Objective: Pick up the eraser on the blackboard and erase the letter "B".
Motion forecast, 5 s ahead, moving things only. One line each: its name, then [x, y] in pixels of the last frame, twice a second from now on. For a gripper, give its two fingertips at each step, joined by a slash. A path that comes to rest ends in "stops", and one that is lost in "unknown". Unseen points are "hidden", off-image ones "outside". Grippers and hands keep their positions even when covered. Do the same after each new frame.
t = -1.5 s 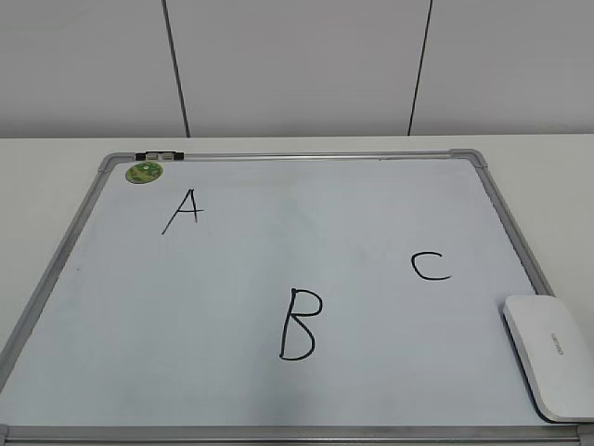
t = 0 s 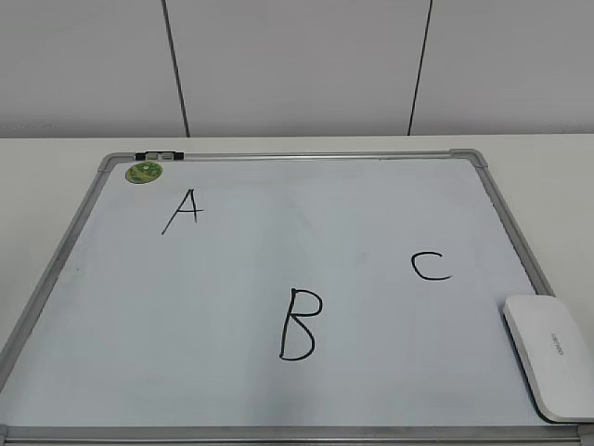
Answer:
left gripper: outside outside outside [48, 251]/[8, 251] [58, 266]/[26, 266] [56, 264]/[33, 264] [59, 267]/[37, 267] [59, 268]/[46, 266] stops

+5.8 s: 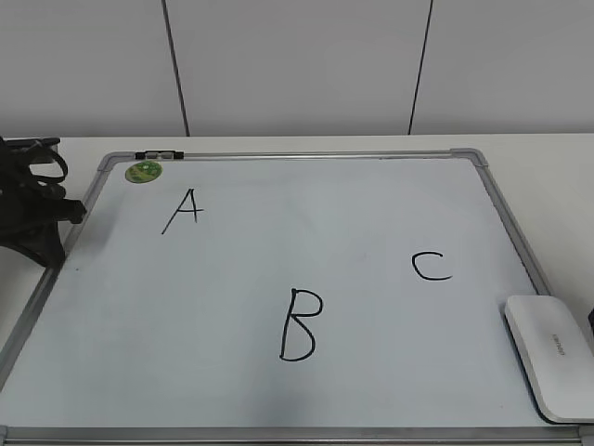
white board eraser: [553, 358] [553, 358] [553, 358] [553, 358] [553, 358] [531, 329] [508, 299] [470, 277] [384, 280] [351, 287] [342, 294]
right gripper: outside outside [543, 346]/[592, 336] [523, 369]/[592, 356] [523, 372]/[592, 359] [501, 345]/[568, 328] [479, 319]/[544, 298] [442, 297]/[504, 272] [359, 298]/[417, 265] [327, 304]/[379, 272] [320, 312]/[369, 278]

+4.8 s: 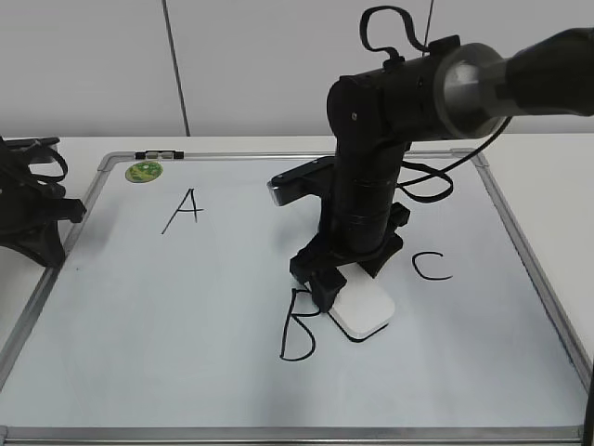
white board eraser: [345, 293] [323, 307] [233, 370] [253, 347] [295, 283] [342, 207] [416, 158] [523, 186] [519, 225] [516, 247] [510, 249]
right gripper: [322, 309]/[372, 278] [301, 328]/[350, 289] [217, 401]/[265, 346] [236, 376]/[284, 325] [277, 307]/[323, 265] [324, 227]/[371, 192] [395, 172]/[450, 147] [495, 196]/[561, 184] [490, 232]/[553, 224] [488, 254]/[551, 247] [482, 256]/[544, 249]

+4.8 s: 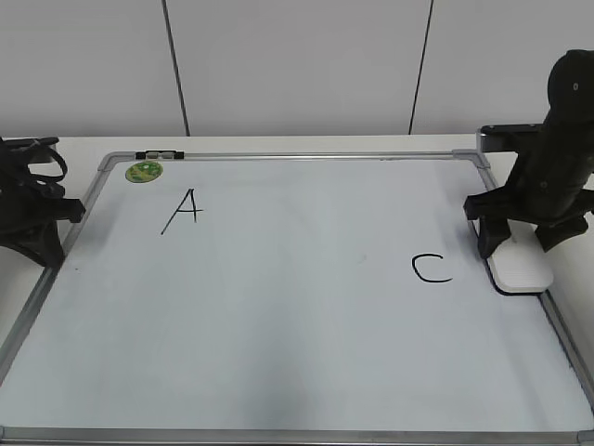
left gripper: [59, 268]/[48, 266] [59, 268]/[48, 266] [57, 220]/[35, 220] [53, 135]/[12, 138] outside outside outside outside outside outside outside
right gripper: [484, 257]/[545, 250] [480, 252]/[541, 246] [490, 204]/[553, 199] [512, 123]/[578, 119] outside outside outside outside outside outside outside

